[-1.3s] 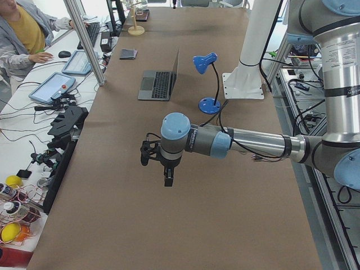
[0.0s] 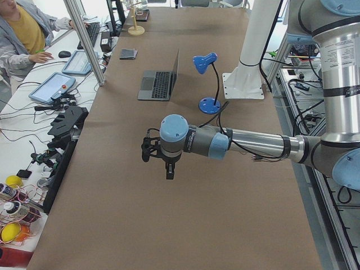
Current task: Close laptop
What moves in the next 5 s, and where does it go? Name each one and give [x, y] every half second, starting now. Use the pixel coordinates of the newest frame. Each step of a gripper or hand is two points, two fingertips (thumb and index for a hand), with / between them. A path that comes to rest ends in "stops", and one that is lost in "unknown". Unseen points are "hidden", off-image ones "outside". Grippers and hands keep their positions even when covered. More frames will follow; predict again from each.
left gripper: [170, 179]/[170, 178] [171, 151]/[171, 150] [173, 124]/[173, 122] [180, 108]/[180, 107] [188, 92]/[188, 91] [192, 81]/[192, 79] [188, 79]/[188, 78] [181, 78]/[181, 77] [174, 77]/[174, 75] [164, 79]/[164, 78] [154, 82]/[154, 81]
right gripper: [177, 8]/[177, 7] [178, 14]/[178, 14] [180, 21]/[180, 20] [185, 31]/[185, 30] [191, 41]/[191, 40] [193, 49]/[193, 48] [187, 50]/[187, 49] [184, 49]/[184, 48] [181, 48]/[181, 47] [172, 51]/[172, 50] [163, 53]/[163, 52]

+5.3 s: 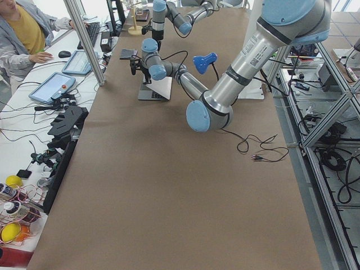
left gripper: [148, 84]/[148, 83] [144, 91]/[144, 90] [143, 91]/[143, 90] [148, 102]/[148, 100] [156, 127]/[156, 126] [167, 155]/[167, 154] [182, 190]/[182, 188] stops
right gripper: [157, 55]/[157, 53] [153, 63]/[153, 62] [151, 66]/[151, 65] [154, 55]/[154, 54] [159, 34]/[159, 34] [163, 19]/[163, 19] outside outside outside outside outside
human hand on the left: [47, 53]/[53, 57] [47, 53]/[53, 57] [47, 53]/[53, 57] [47, 53]/[53, 57] [47, 53]/[52, 57] [47, 53]/[52, 57] [47, 53]/[52, 57] [46, 53]/[51, 57] [41, 54]/[45, 57] [37, 54]/[40, 57] [38, 53]/[42, 56]

